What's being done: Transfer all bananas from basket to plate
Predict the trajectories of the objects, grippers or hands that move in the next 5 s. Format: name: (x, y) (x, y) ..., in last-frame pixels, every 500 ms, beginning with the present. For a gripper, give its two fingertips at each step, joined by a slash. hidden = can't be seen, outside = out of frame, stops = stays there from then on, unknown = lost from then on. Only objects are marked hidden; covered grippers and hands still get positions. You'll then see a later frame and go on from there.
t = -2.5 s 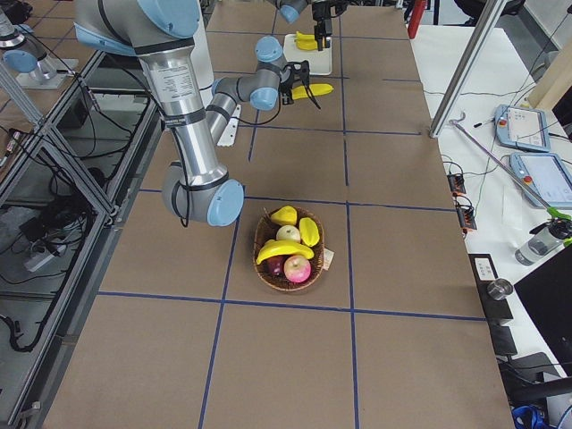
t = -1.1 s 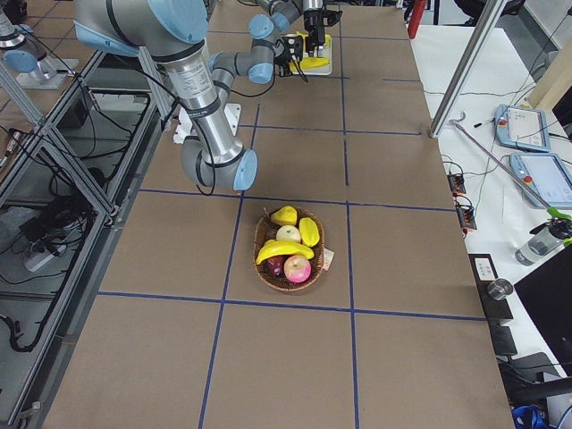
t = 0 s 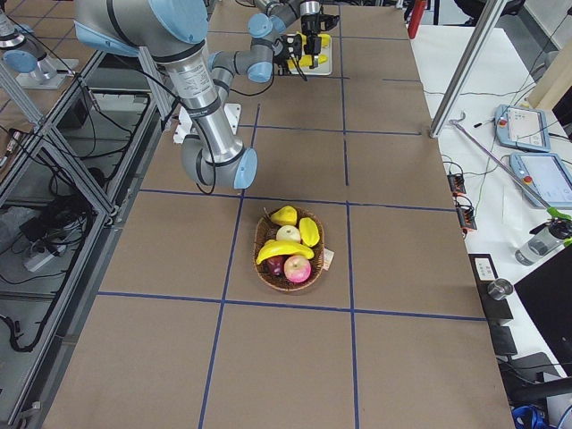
yellow banana: (307, 61) (311, 59) (315, 58) (317, 55) (316, 51) stops
robot's left gripper: (313, 68)/(316, 67) (315, 68)/(317, 67) (318, 66)/(321, 65) (326, 60)/(329, 60) (322, 51)/(325, 53) (318, 42)/(321, 44) (319, 44)/(322, 46) (322, 38)/(328, 42) (323, 26)/(332, 30) (313, 34)/(319, 39) (309, 43)/(312, 47)
robot's right gripper: (290, 65)/(290, 73) (289, 56)/(288, 76) (287, 63)/(286, 84) (294, 86)/(295, 105) (304, 108)/(307, 126) (307, 129)/(311, 147) (306, 133)/(312, 151) (307, 133)/(312, 151) (304, 146)/(311, 164) (290, 174)/(299, 194) (278, 196)/(284, 218)

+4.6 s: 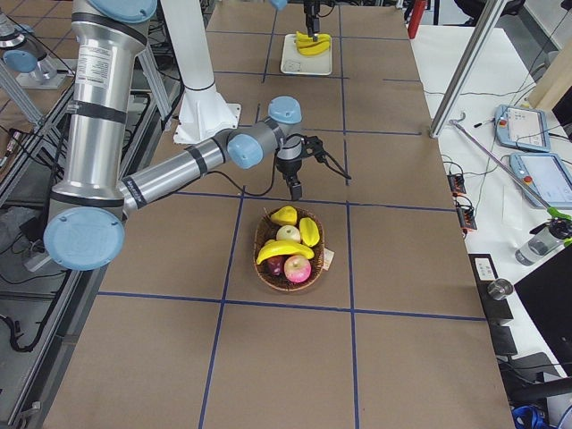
yellow banana: (284, 249) (284, 249) (284, 249) (284, 249) (285, 249) (286, 249) (288, 246) (302, 233) (310, 196) (318, 160) (316, 126)
robot's left gripper: (312, 37)/(316, 41) (309, 43)/(312, 47) (309, 43)/(312, 47) (309, 43)/(312, 47) (309, 44)/(312, 48) (309, 44)/(312, 48) (309, 44)/(312, 48) (309, 44)/(313, 48) (312, 45)/(315, 49) (314, 49)/(317, 51) (317, 54)/(320, 56)
robot's right gripper: (287, 179)/(295, 200) (276, 201)/(283, 223) (275, 229)/(285, 249) (273, 242)/(283, 261) (271, 245)/(280, 260) (273, 249)/(278, 258) (276, 247)/(280, 255) (288, 233)/(292, 241) (303, 203)/(308, 212) (310, 159)/(313, 168) (302, 124)/(303, 133)

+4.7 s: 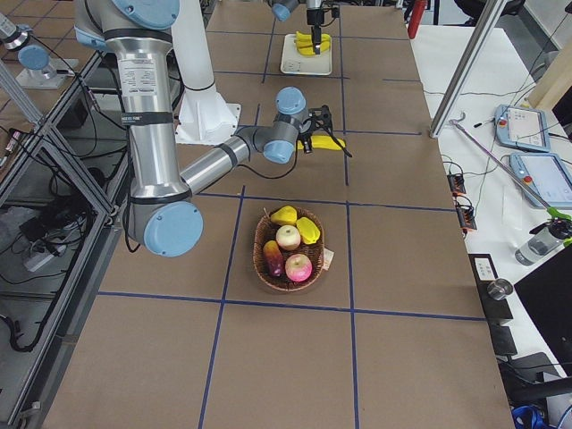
yellow banana: (322, 143) (311, 112) (303, 88) (302, 79) (302, 79) (302, 78) (303, 76) (304, 75) (305, 68) (305, 59) (306, 50)
robot's left gripper: (316, 51)/(318, 54) (316, 56)/(320, 57) (315, 60)/(320, 60) (309, 71)/(314, 71) (303, 79)/(308, 80) (304, 83)/(307, 83) (306, 82)/(308, 82) (307, 81)/(310, 81) (312, 76)/(315, 77) (311, 64)/(315, 66) (313, 49)/(317, 52)
robot's right gripper: (308, 142)/(310, 151) (295, 108)/(296, 117) (288, 83)/(289, 92) (287, 74)/(288, 84) (287, 74)/(288, 83) (287, 74)/(288, 83) (286, 71)/(287, 85) (283, 72)/(285, 94) (297, 96)/(297, 117) (308, 126)/(309, 146) (312, 155)/(316, 176)

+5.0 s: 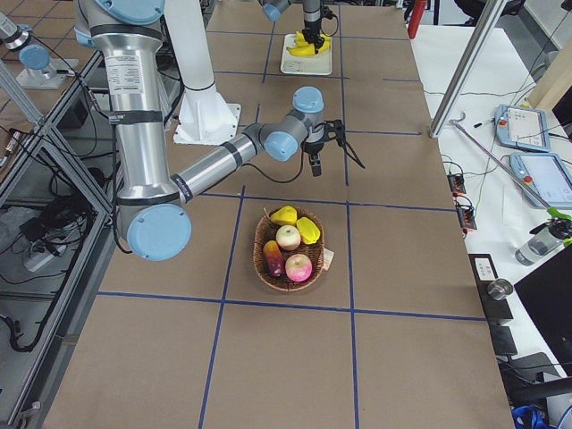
robot's left gripper: (313, 49)/(317, 52) (317, 47)/(321, 49) (322, 48)/(327, 51) (326, 31)/(336, 38) (325, 15)/(330, 24) outside/(322, 1) outside outside outside stops
robot's right gripper: (312, 156)/(317, 177) (309, 183)/(317, 205) (308, 187)/(316, 208) (308, 192)/(317, 214) (305, 212)/(317, 235) (287, 248)/(300, 274) (275, 258)/(280, 289) (276, 252)/(279, 283) (275, 256)/(277, 288) (272, 263)/(274, 294) (272, 263)/(274, 294)

